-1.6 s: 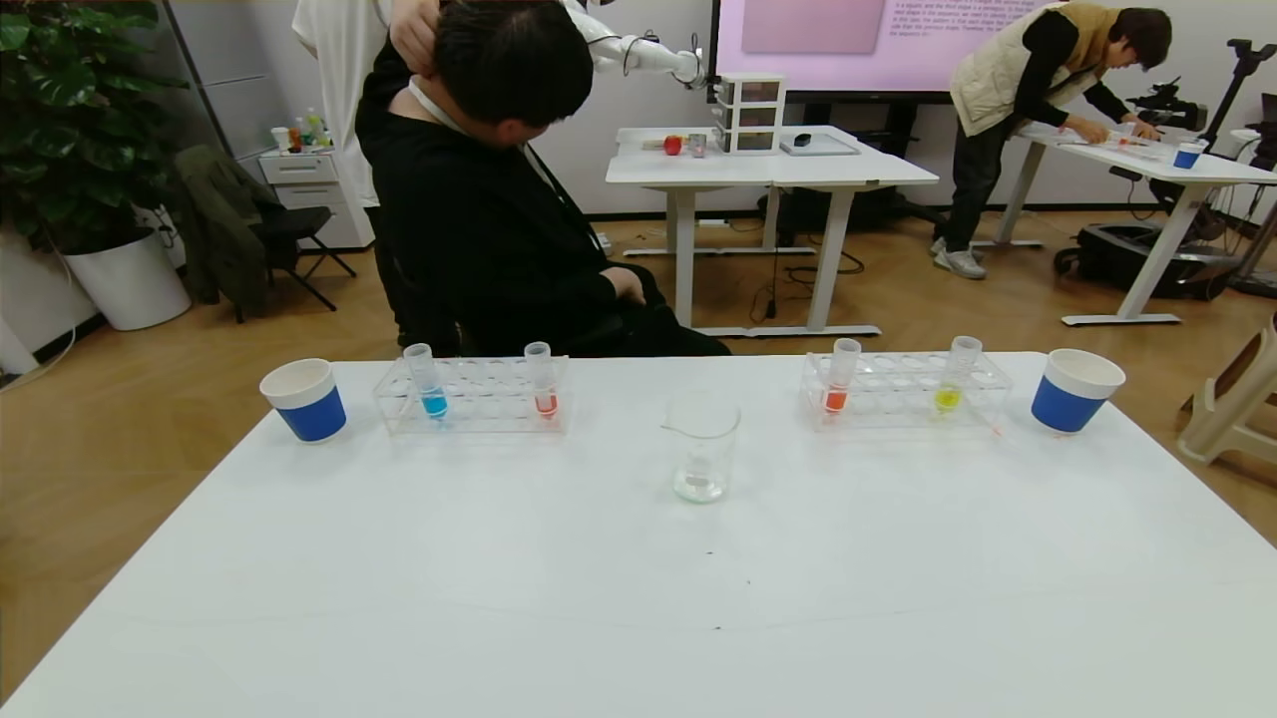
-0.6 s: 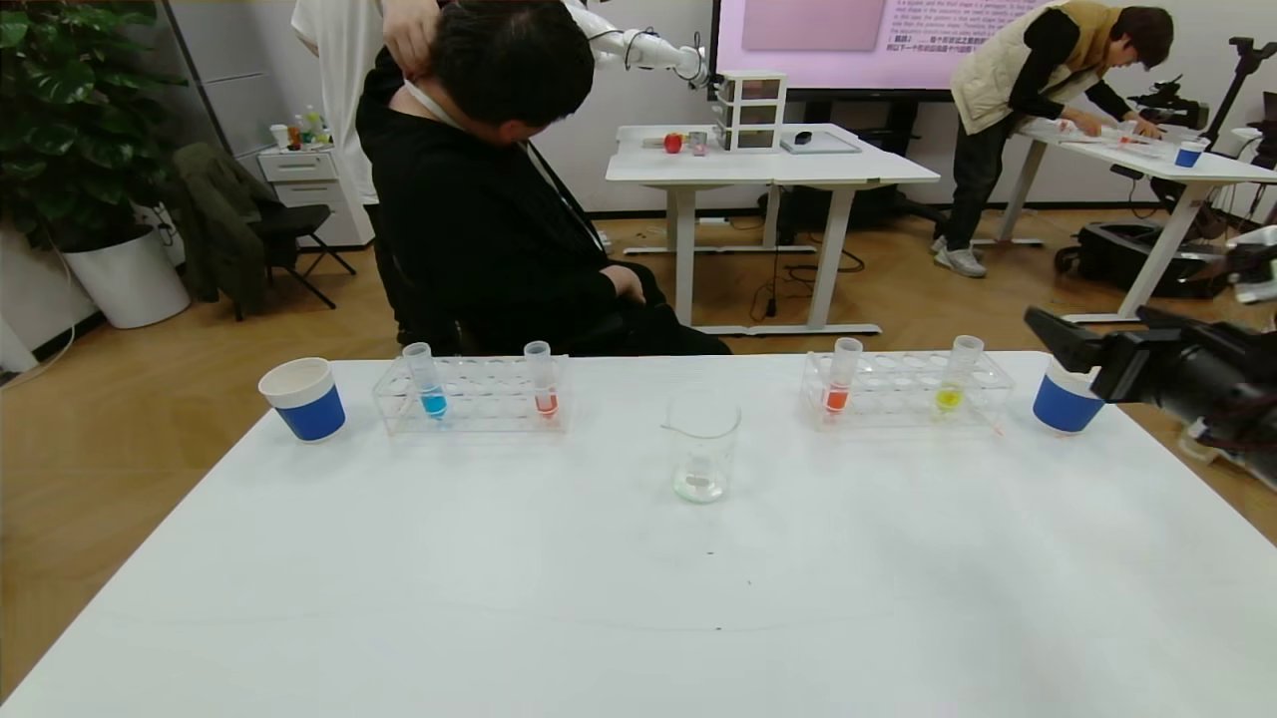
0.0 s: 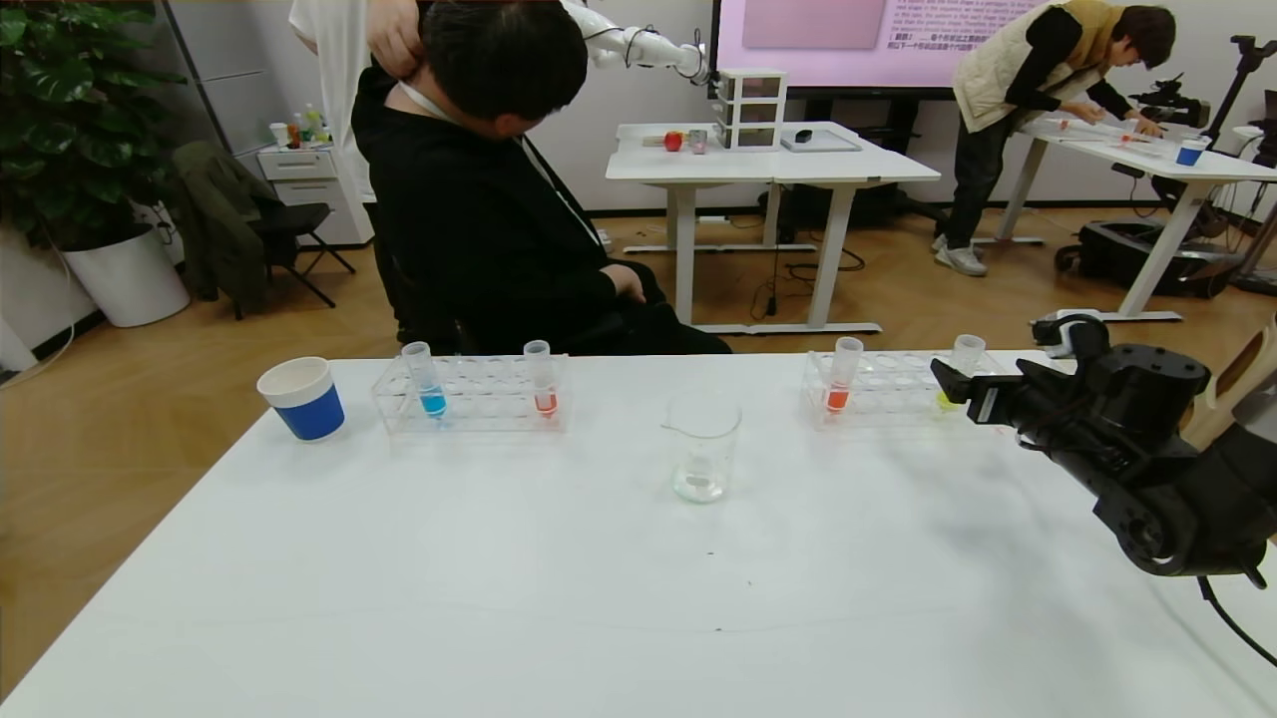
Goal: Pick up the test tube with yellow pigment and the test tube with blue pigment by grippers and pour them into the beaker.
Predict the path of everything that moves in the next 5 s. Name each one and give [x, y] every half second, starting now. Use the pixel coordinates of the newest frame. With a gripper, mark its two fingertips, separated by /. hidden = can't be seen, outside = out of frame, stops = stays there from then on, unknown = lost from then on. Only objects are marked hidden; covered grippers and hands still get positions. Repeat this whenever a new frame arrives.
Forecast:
test tube with yellow pigment: [958, 375] [958, 375] [958, 374] [962, 365] [971, 336] [951, 300] [874, 292] [771, 311] [753, 310] [736, 302] [729, 310]
right gripper: [932, 363]/[1020, 361] [921, 354]/[1006, 355] [915, 346]/[992, 349] [936, 337]/[980, 343] [945, 310]/[981, 315] [922, 278]/[961, 278] [842, 276]/[882, 272] [735, 306]/[774, 293] [713, 316]/[744, 286] [696, 304]/[708, 270] [698, 321]/[700, 289]

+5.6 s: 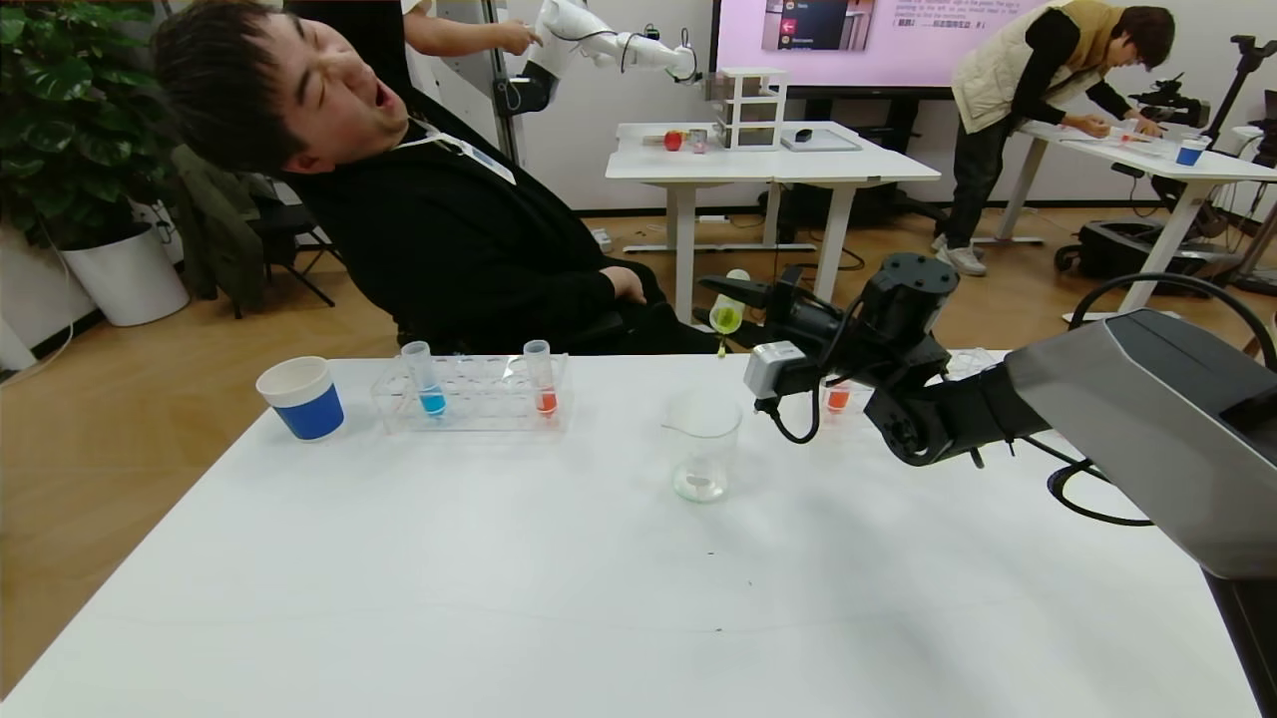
test tube with yellow pigment: [730, 303] [732, 297] [732, 292] [732, 291] [748, 264] [837, 230] [996, 245] [1113, 294] [1130, 302] [1104, 326] [1094, 359]
right gripper: [694, 313]/[700, 281] [696, 307]/[703, 278] [696, 302]/[700, 274] [696, 305]/[699, 277] [709, 274]/[719, 240] [795, 223]/[823, 197] [956, 219]/[1000, 214] [1078, 264]/[1120, 264] [1098, 276]/[1139, 276] [1077, 297]/[1115, 300] [1057, 318]/[1113, 321]

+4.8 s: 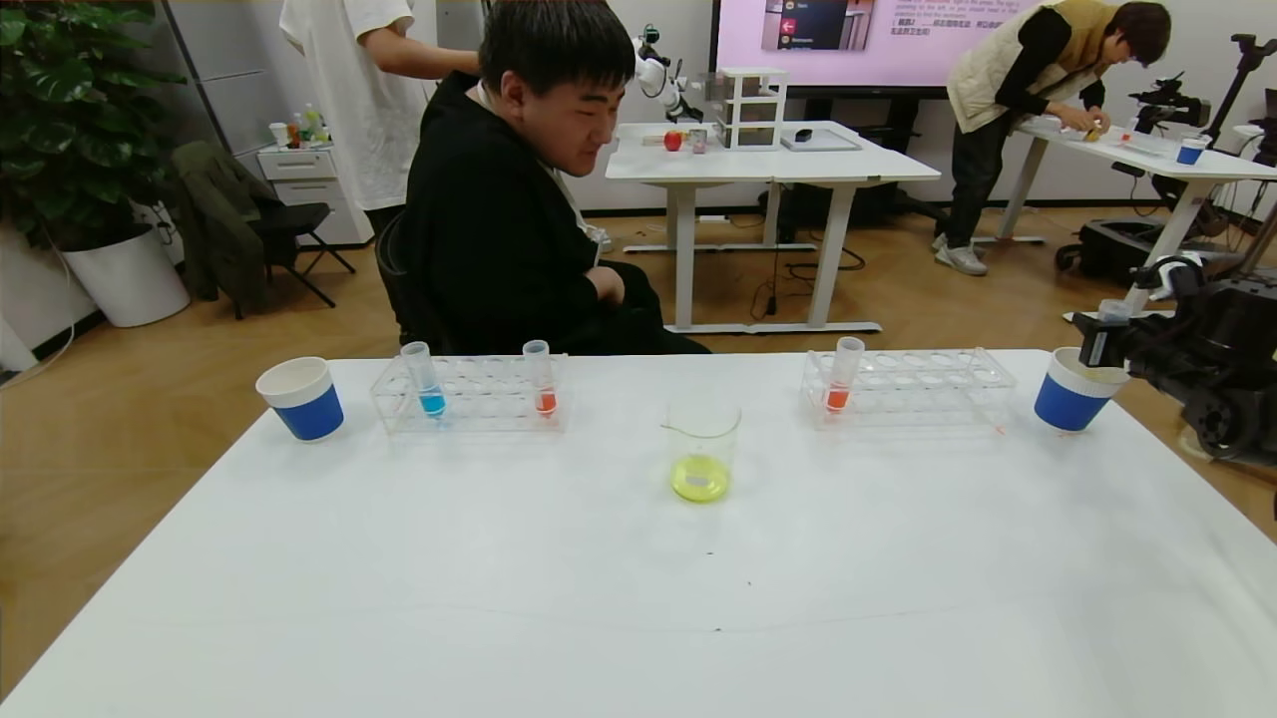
test tube with yellow pigment: [1097, 345] [1088, 379] stops
right gripper: [1072, 315]/[1109, 319] [1034, 323]/[1119, 323] [990, 279]/[1077, 275] [960, 247]/[1048, 241] outside outside outside outside outside outside outside

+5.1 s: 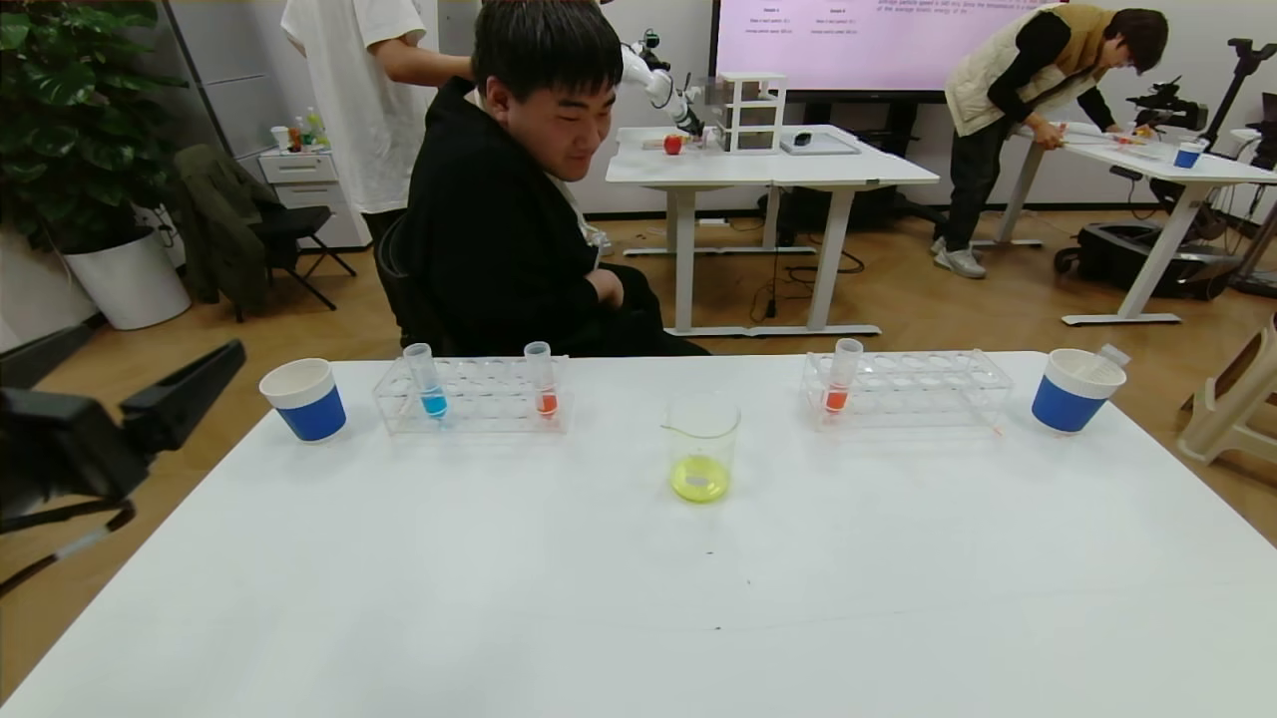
test tube with blue pigment: [425, 381] [425, 381] [425, 381] [425, 381] [425, 381] [424, 379] [420, 363] [431, 304] [510, 261] [592, 285] [646, 328]
left gripper: [88, 329]/[239, 345] [203, 348]/[326, 357] [318, 366]/[412, 368] [369, 355]/[448, 357] [387, 354]/[456, 353] [399, 354]/[443, 352] [402, 340]/[434, 338] [411, 278]/[447, 274] [493, 234]/[534, 230] [585, 261]/[624, 265] [650, 307]/[681, 322]

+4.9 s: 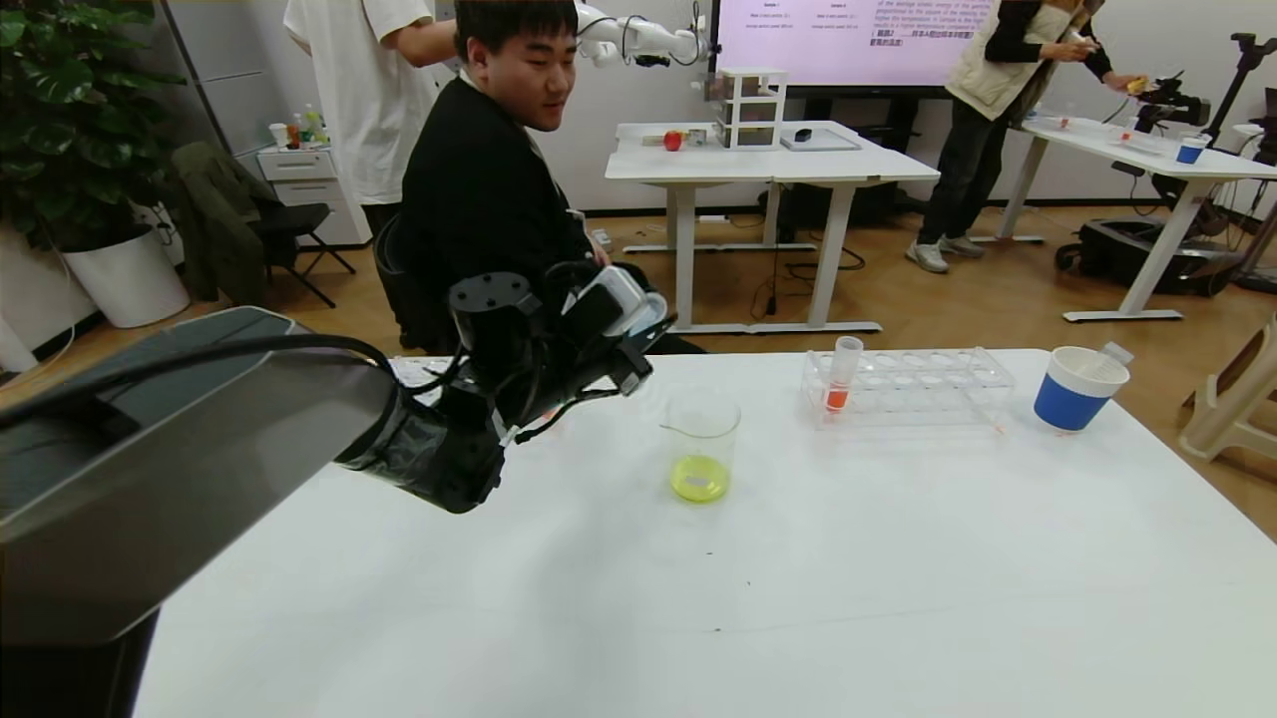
test tube with blue pigment: [641, 325] [662, 334] [684, 343] [692, 343] [696, 347] [694, 344] [695, 342] [696, 345] [689, 342] [648, 321] [608, 299]
left gripper: [642, 305]/[676, 317] [670, 311]/[693, 334] [698, 317]/[710, 351] [717, 328]/[721, 360] [724, 336]/[724, 366] [723, 336]/[722, 364] [725, 338]/[722, 366] [726, 347]/[720, 371] [719, 343]/[715, 366] [662, 311]/[673, 325] [605, 279]/[631, 284]

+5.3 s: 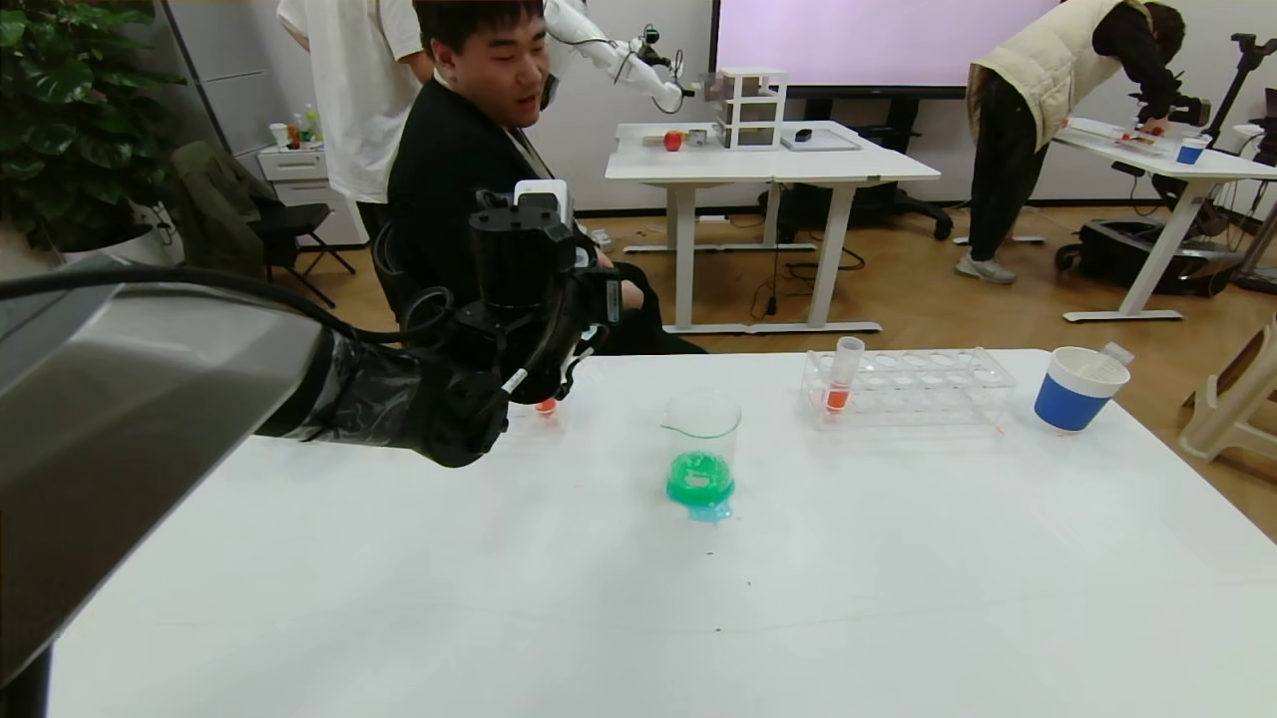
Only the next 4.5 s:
test tube with blue pigment: [581, 285] [418, 272] [349, 303] [286, 336] [289, 374] [298, 385] stops
left gripper: [567, 257]/[603, 257] [402, 242]/[438, 242] [333, 275]/[369, 273] [272, 310]/[308, 306] [273, 348]/[309, 344] [261, 343]/[331, 339] [317, 273]/[399, 271] [247, 170]/[354, 168] outside outside

